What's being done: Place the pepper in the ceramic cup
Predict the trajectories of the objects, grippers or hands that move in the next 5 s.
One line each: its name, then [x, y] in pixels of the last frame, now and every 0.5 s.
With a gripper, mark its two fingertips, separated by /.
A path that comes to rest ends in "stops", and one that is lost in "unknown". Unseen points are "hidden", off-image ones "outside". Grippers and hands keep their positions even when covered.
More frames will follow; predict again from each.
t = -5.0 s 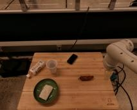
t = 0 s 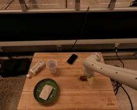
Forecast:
dark red pepper: [86, 78] hidden hidden hidden hidden hidden hidden hidden hidden hidden [76, 61]
robot's right gripper: [89, 84]/[82, 72] [90, 85]/[82, 73] [89, 86]/[82, 74] [89, 86]/[81, 75] [88, 86]/[82, 77] [88, 86]/[82, 77] [86, 81]/[84, 79] [83, 76]/[82, 76] [80, 73]/[80, 73] [75, 71]/[75, 70] [71, 68]/[71, 68]

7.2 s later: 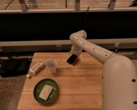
dark red pepper: [76, 61] [76, 61] [76, 61] [76, 61] [78, 64] [79, 65] [79, 64] [79, 64] [79, 64] [79, 65] [75, 64]
robot's right gripper: [80, 63]/[70, 56] [84, 63]/[74, 56] [87, 64]/[78, 57] [87, 66]/[77, 59] [86, 66]/[77, 60] [86, 67]/[77, 61] [86, 69]/[77, 61] [85, 70]/[76, 62] [81, 68]/[78, 65] [80, 67]/[79, 66] [78, 66]/[77, 66]

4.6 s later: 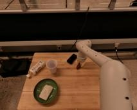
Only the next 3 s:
dark red pepper: [79, 65] [74, 64] [64, 61] [57, 60] [54, 62] [51, 63] [51, 63]
robot's right gripper: [80, 67]/[79, 66] [76, 66]/[76, 65] [65, 63]/[64, 62] [59, 61]/[58, 61] [54, 63]/[52, 63] [56, 65]/[48, 63] [59, 65]/[46, 61]

